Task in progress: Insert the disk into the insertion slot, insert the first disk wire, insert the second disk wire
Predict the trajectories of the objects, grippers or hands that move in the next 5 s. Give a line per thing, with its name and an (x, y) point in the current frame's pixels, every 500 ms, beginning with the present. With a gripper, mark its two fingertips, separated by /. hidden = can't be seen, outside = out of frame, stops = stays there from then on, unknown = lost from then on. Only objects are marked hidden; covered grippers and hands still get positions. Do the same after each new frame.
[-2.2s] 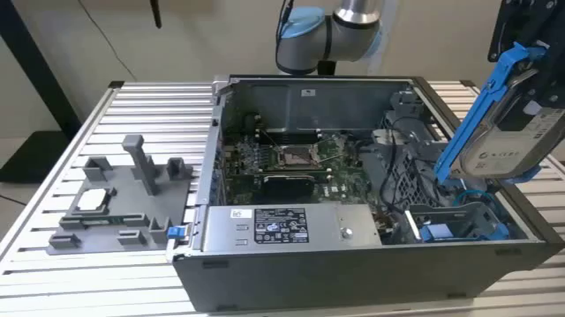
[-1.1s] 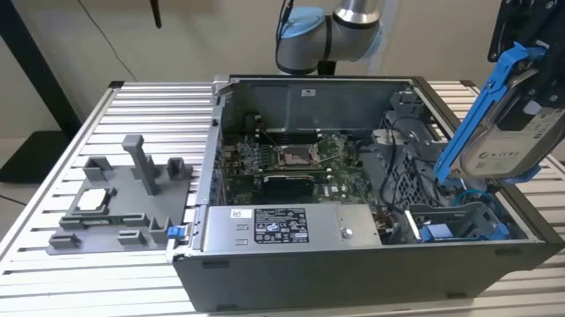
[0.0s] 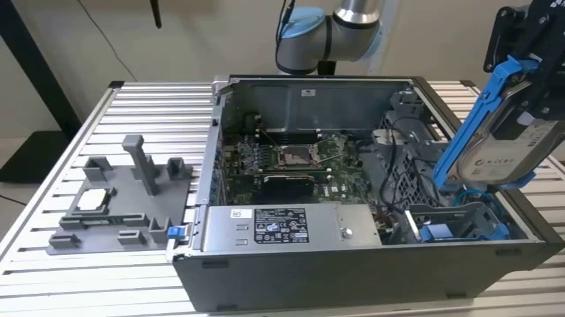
hard disk in blue caddy: (501, 129) (501, 137) (499, 144) (494, 150) (486, 156) (479, 160) (475, 164) (472, 168) (470, 172) (468, 176) (466, 179)
gripper: (503, 130)/(503, 130) (504, 139)/(504, 139) (505, 147)/(505, 147) (497, 153)/(497, 153) (489, 159)/(489, 159) (482, 161)/(482, 161) (478, 165)/(478, 165) (475, 169)/(475, 169) (474, 172)/(474, 172) (472, 175)/(472, 175) (469, 177)/(469, 177)

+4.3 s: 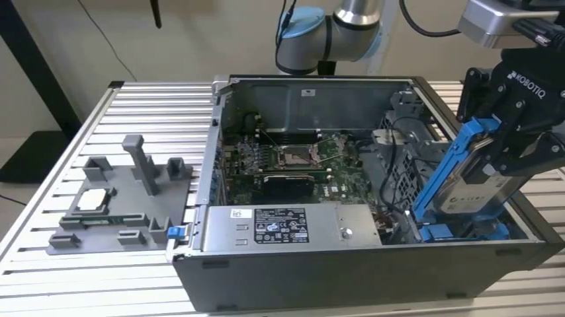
hard disk in blue caddy: (469, 174) (467, 177) (465, 181) (462, 184) (460, 187) (458, 191) (452, 206) (439, 235) (437, 241) stops
gripper: (473, 174)/(473, 174) (470, 176)/(470, 176) (467, 179)/(467, 179) (465, 182)/(465, 182) (462, 186)/(462, 186) (459, 189)/(459, 189) (448, 157)/(486, 213) (450, 153)/(489, 209) (448, 144)/(484, 201) (447, 137)/(480, 194) (446, 137)/(484, 194)

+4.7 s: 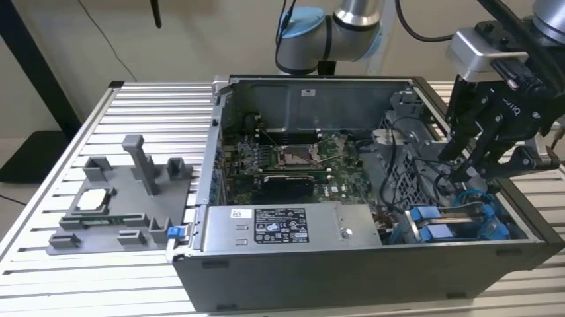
gripper: (447, 137)/(482, 194) (446, 137)/(486, 194) (447, 137)/(492, 193) (448, 138)/(496, 192) (465, 171)/(465, 171) (465, 172)/(465, 172) (465, 172)/(465, 172) (466, 173)/(466, 173) (467, 174)/(467, 174) stops

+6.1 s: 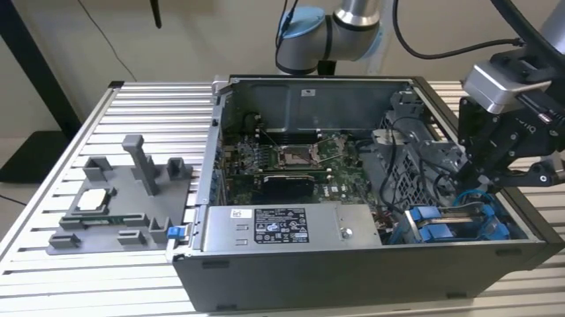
gripper: (470, 183)/(470, 183) (470, 185)/(470, 185) (469, 188)/(469, 188) (470, 192)/(470, 192) (471, 194)/(471, 194) (473, 195)/(473, 195) (473, 195)/(473, 195) (473, 196)/(473, 196) (474, 198)/(474, 198) stops

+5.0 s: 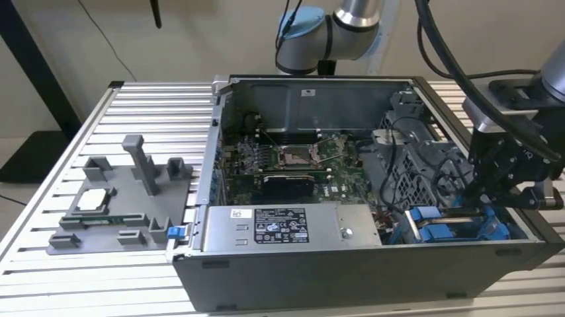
gripper: (476, 201)/(476, 201) (476, 203)/(476, 203) (476, 203)/(476, 203) (475, 204)/(475, 204) (474, 205)/(474, 205) (474, 206)/(474, 206) (473, 206)/(473, 206) (469, 203)/(475, 213) (463, 177)/(492, 233) (469, 168)/(501, 224) (474, 160)/(506, 217)

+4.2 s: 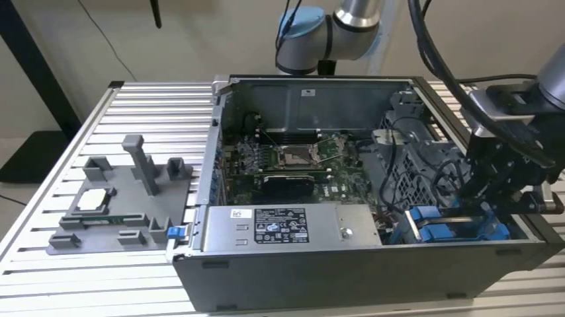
gripper: (465, 173)/(495, 230) (471, 164)/(503, 221) (474, 158)/(507, 214) (474, 153)/(506, 209) (485, 153)/(520, 208) (489, 153)/(523, 207) (493, 153)/(527, 208) (493, 156)/(527, 212) (499, 188)/(499, 188) stops

